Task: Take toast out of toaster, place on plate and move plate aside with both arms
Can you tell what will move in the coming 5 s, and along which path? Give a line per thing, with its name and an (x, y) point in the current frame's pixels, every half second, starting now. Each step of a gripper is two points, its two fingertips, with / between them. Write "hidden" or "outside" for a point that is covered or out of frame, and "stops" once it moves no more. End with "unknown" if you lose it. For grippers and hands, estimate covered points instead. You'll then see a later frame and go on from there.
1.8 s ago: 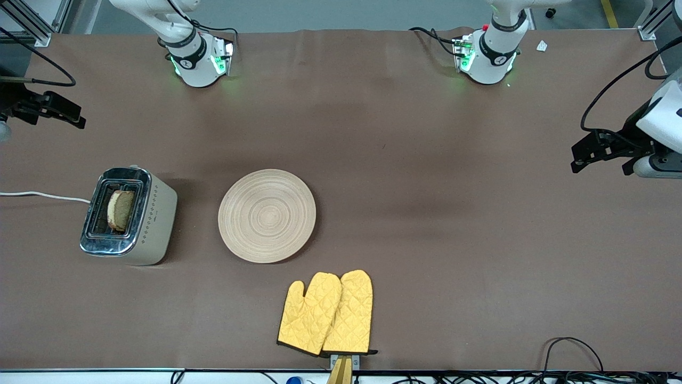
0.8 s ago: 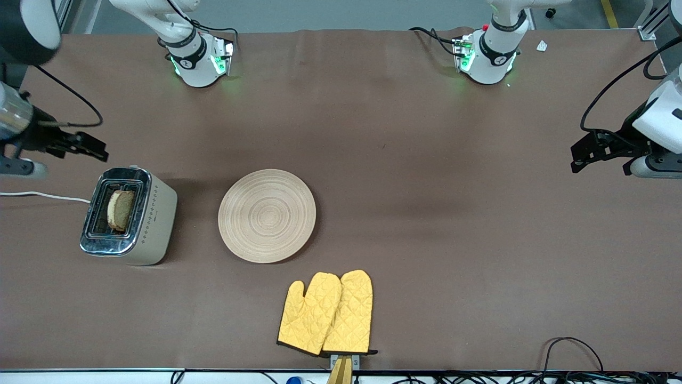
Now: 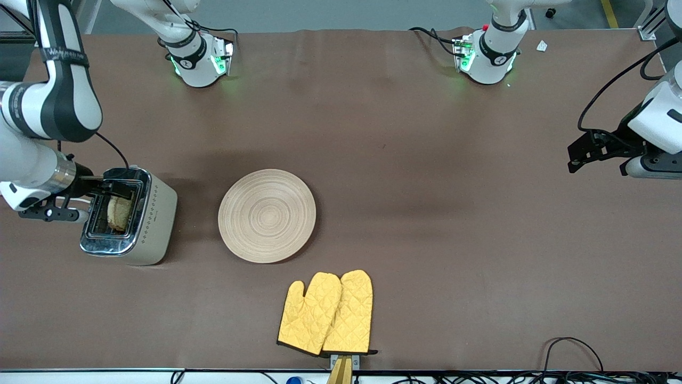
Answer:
slice of toast: (121, 210) (121, 210) (114, 211) (98, 202) (159, 206) (216, 208) (253, 214) (263, 214) (258, 213) (254, 214) (252, 216)
robot's right gripper: (95, 194)/(128, 196) (108, 201)/(127, 202) (109, 205)/(113, 205) (83, 189)/(86, 189) (137, 187)/(140, 187) (222, 197)/(224, 197) (244, 204)/(247, 204) (258, 203)/(261, 204) (245, 204)/(247, 204) (237, 204)/(239, 204) (230, 207)/(238, 208)

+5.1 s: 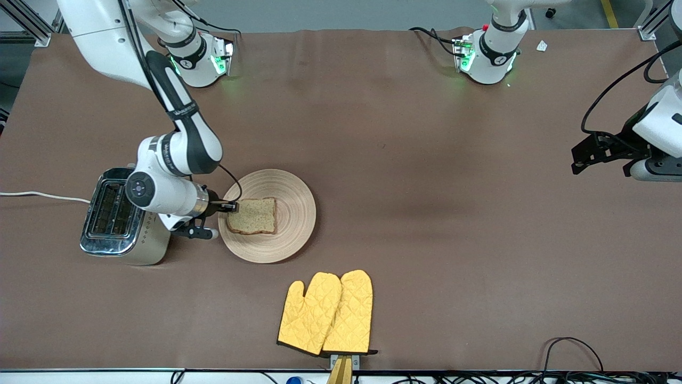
slice of toast: (252, 217) (252, 217) (252, 217) (252, 217) (252, 217) (252, 217) (252, 217) (249, 217) (267, 219) (285, 222) (318, 217)
round wooden plate: (266, 215) (266, 215) (266, 215) (266, 215) (266, 215) (266, 215) (266, 215) (263, 217) (281, 219) (299, 222) (333, 218)
robot's left gripper: (576, 171)/(623, 173) (566, 170)/(612, 172) (490, 183)/(522, 188) (407, 214)/(432, 214) (334, 214)/(357, 212) (307, 220)/(329, 217) (299, 219)/(319, 217) (297, 216)/(307, 216) (298, 217)/(301, 217) (317, 226)/(320, 226) (373, 224)/(375, 224)
robot's right gripper: (226, 208)/(236, 209) (191, 207)/(218, 208) (134, 191)/(168, 191) (54, 151)/(95, 152) (30, 127)/(75, 126) (33, 127)/(77, 126) (32, 127)/(76, 126) (33, 126)/(77, 125) (41, 124)/(86, 122) (43, 121)/(88, 119) (45, 121)/(90, 119)

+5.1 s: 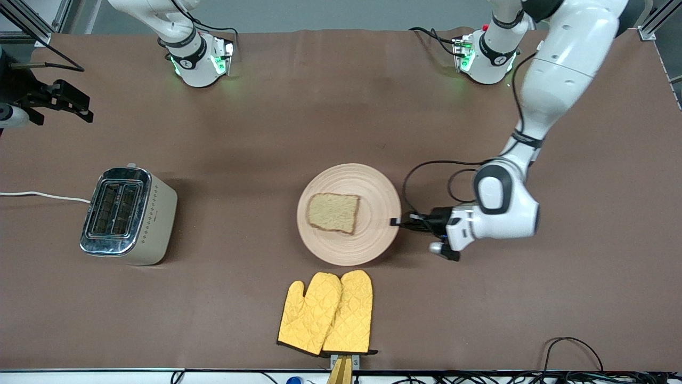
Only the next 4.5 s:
slice of toast: (334, 212) (416, 216) (452, 218) (456, 218) stops
round wooden plate: (348, 214) (434, 218) (469, 219) (473, 219) stops
robot's left gripper: (391, 223)/(393, 224) (476, 228)/(477, 229) (514, 228)/(515, 229) (521, 228)/(521, 229) (553, 227)/(560, 234) (573, 221)/(601, 234) (562, 196)/(602, 203) (571, 160)/(617, 163) (572, 155)/(619, 157) (569, 146)/(615, 149)
robot's right gripper: (44, 121)/(90, 119) (44, 121)/(90, 118) (47, 121)/(93, 117) (46, 120)/(93, 117) (45, 120)/(92, 116) (43, 120)/(90, 117) (39, 107)/(86, 104) (39, 100)/(86, 97) (41, 120)/(86, 118) (41, 119)/(86, 117)

